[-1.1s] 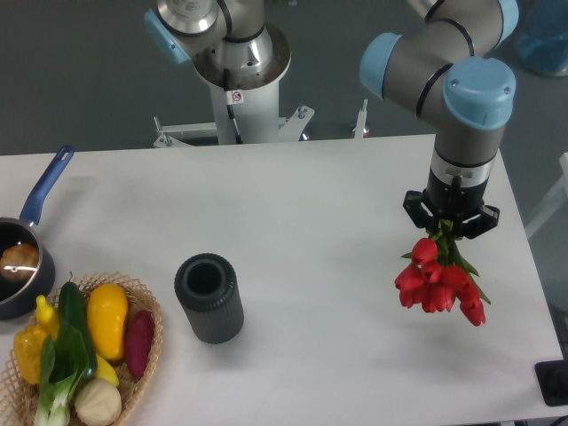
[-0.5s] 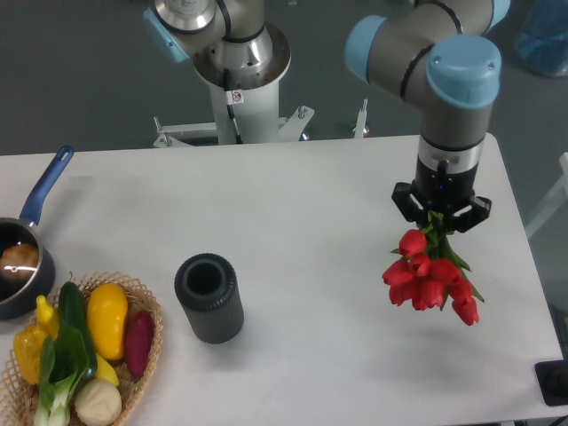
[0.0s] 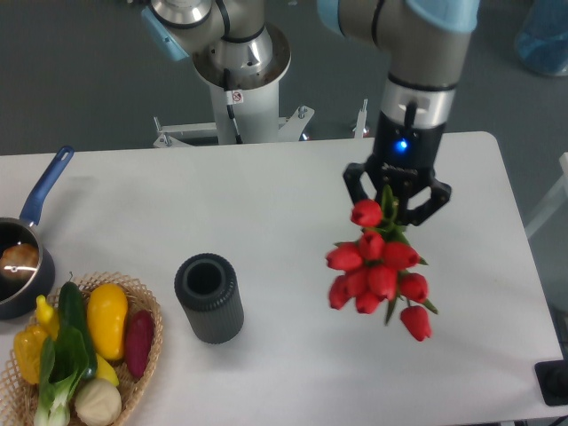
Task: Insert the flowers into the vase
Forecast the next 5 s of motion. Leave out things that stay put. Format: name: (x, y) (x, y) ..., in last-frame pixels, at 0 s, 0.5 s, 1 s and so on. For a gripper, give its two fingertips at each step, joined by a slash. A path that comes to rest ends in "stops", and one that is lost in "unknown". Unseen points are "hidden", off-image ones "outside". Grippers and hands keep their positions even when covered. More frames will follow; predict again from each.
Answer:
red tulip bouquet: (380, 264) (311, 231) (248, 184) (193, 149) (175, 132) (193, 150) (203, 175) (206, 197) (209, 220) (215, 237) (220, 251)
gripper: (386, 240)/(386, 240) (314, 225)/(314, 225) (257, 190)/(257, 190) (203, 169)/(203, 169) (181, 160)/(181, 160) (201, 181)/(201, 181) (204, 198)/(204, 198) (203, 214)/(203, 214) (206, 232)/(206, 232) (212, 244)/(212, 244) (216, 256)/(216, 256)

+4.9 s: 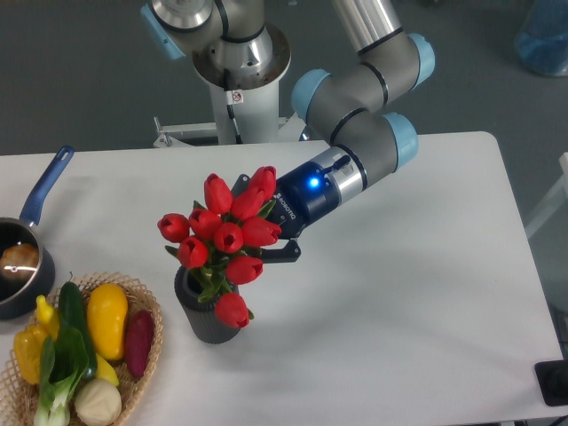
red tulip bouquet: (220, 249) (219, 256) (217, 264) (215, 272) (213, 278) (207, 277) (197, 276) stops
orange fruit: hidden hidden hidden hidden hidden (9, 424) (17, 414) (19, 410) (19, 402) (20, 396) (20, 397)
gripper: (215, 256)/(215, 256) (215, 259)/(215, 259) (215, 267)/(215, 267) (214, 276)/(214, 276) (213, 283)/(209, 278) (226, 296)/(204, 262) (240, 298)/(207, 251) (265, 286)/(228, 242) (321, 255)/(275, 216) (406, 230)/(351, 203) (467, 213)/(411, 196)

